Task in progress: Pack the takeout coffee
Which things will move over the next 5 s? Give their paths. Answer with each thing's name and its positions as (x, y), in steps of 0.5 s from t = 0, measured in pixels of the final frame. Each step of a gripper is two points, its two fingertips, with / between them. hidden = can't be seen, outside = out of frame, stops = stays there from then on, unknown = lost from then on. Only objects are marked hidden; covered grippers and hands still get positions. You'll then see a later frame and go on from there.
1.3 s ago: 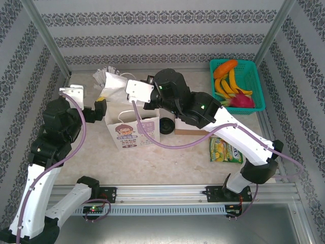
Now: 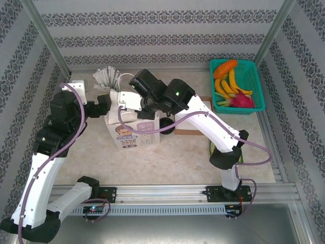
white paper napkin: (124, 109) (127, 113) (129, 116) (132, 116) (131, 115) (131, 115) (130, 117) (129, 120) stops
robot's left gripper: (83, 96)/(106, 95) (105, 98)/(122, 107) (120, 101)/(120, 102) (125, 107)/(126, 107) (126, 106)/(126, 106) (104, 94)/(122, 106) (74, 109)/(95, 101) (76, 118)/(96, 108) (76, 120)/(96, 110) (78, 120)/(98, 111) (80, 121)/(100, 112)
robot's right gripper: (138, 107)/(138, 106) (139, 110)/(139, 110) (138, 112)/(139, 105) (141, 110)/(145, 92) (139, 118)/(140, 106) (140, 111)/(140, 111) (137, 118)/(137, 117) (134, 122)/(134, 122) (133, 126)/(134, 119) (133, 124)/(134, 115) (135, 123)/(136, 118)

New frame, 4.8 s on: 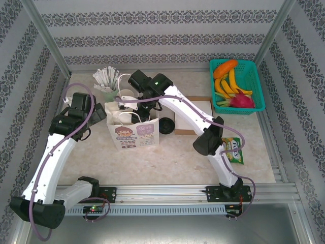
white paper napkin: (128, 119) (128, 119) (129, 119) (129, 119) (129, 120) (129, 120) (130, 119) (132, 118) (135, 116) (139, 115) (139, 115)
printed paper bag with handles: (133, 124) (133, 123) (133, 123) (133, 123) (133, 123) (133, 123) (134, 123) (135, 122) (137, 121) stops
robot's left gripper: (79, 121)/(98, 111) (80, 123)/(100, 114) (81, 127)/(100, 117) (83, 134)/(101, 124) (90, 132)/(108, 123) (84, 130)/(102, 121) (65, 139)/(82, 128) (85, 123)/(102, 118) (93, 117)/(110, 116) stops
robot's right gripper: (135, 123)/(135, 118) (132, 122)/(133, 114) (134, 99)/(143, 84) (158, 97)/(176, 97) (173, 99)/(190, 104) (209, 106)/(228, 113) (220, 117)/(238, 123) (212, 111)/(230, 113) (210, 111)/(228, 111) (213, 112)/(231, 113) (211, 110)/(228, 111)

